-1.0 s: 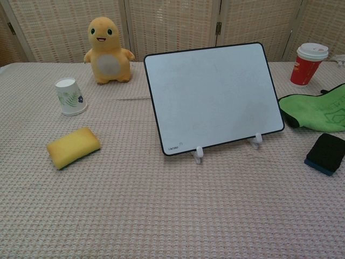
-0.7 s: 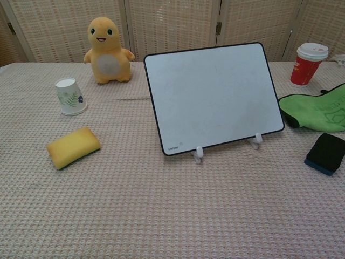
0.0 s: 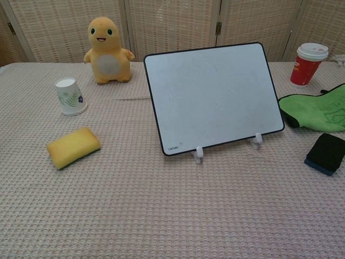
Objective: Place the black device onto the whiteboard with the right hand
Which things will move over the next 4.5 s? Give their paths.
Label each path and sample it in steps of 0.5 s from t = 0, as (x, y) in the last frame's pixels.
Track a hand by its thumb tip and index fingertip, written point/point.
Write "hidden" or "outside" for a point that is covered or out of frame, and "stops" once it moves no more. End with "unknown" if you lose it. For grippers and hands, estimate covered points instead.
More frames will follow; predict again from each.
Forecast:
black and blue whiteboard eraser: (326, 154) (326, 154) (326, 154) (324, 147) (303, 109) (268, 82) (255, 78) (252, 77) stops
right robot hand: outside (344, 152)/(334, 131) (344, 159)/(316, 137) (337, 157)/(314, 134) (314, 124)/(297, 94) (274, 98)/(265, 68) (258, 93)/(253, 65) (256, 94)/(249, 57) (264, 97)/(257, 44) outside

